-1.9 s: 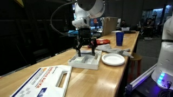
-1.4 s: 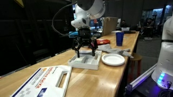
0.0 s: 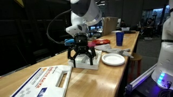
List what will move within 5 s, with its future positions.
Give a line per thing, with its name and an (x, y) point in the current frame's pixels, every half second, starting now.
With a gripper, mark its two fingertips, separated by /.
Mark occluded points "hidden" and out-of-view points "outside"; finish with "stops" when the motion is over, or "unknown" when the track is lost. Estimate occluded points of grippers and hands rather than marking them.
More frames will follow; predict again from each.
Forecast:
gripper: (76, 68)/(91, 66) (71, 67)/(87, 65) (61, 70)/(80, 69) (50, 80)/(73, 76) (52, 81)/(74, 77) (50, 81)/(71, 77) (57, 84)/(76, 77) (60, 81)/(78, 74) (65, 81)/(82, 75) (66, 80)/(83, 74) (65, 77)/(81, 70)

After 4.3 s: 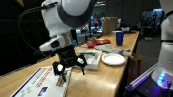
white first aid kit lid: (44, 84) (44, 84) (44, 84) (43, 84) (45, 84) (46, 84) (45, 82) (43, 80) (42, 75) (41, 70) (42, 67)
gripper: (67, 80)/(83, 74) (66, 78)/(82, 72) (64, 77)/(80, 70) (63, 79)/(78, 73) (66, 78)/(72, 76) (67, 77)/(71, 76) (66, 75)/(69, 73) (66, 73)/(69, 71) (65, 68)/(69, 67) (66, 63)/(70, 62) (66, 62)/(70, 61)

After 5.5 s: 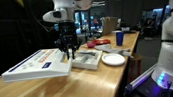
white first aid kit lid: (42, 63) (49, 59) (57, 55) (66, 54) (73, 52) (78, 51) (82, 51) (84, 52) (85, 52) (86, 51) (86, 53)
gripper: (70, 59)/(74, 59) (75, 57)/(79, 56) (81, 54)/(84, 54) (86, 53)/(89, 52) (91, 52)/(94, 51) (95, 51)/(98, 51) (98, 51)/(101, 51) (100, 52)/(103, 52) (100, 52)/(104, 52) stops

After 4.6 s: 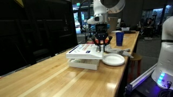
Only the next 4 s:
white first aid kit lid: (86, 51) (86, 53) (86, 54) (85, 54) (84, 54) (84, 54) (84, 54) (85, 54) (83, 56)
gripper: (101, 52)/(104, 52) (101, 53)/(104, 53) (100, 55)/(103, 55) (98, 55)/(101, 55) (98, 55)/(101, 55) (98, 54)/(101, 54) (98, 54)/(101, 54) (98, 54)/(101, 54) (96, 54)/(104, 53)

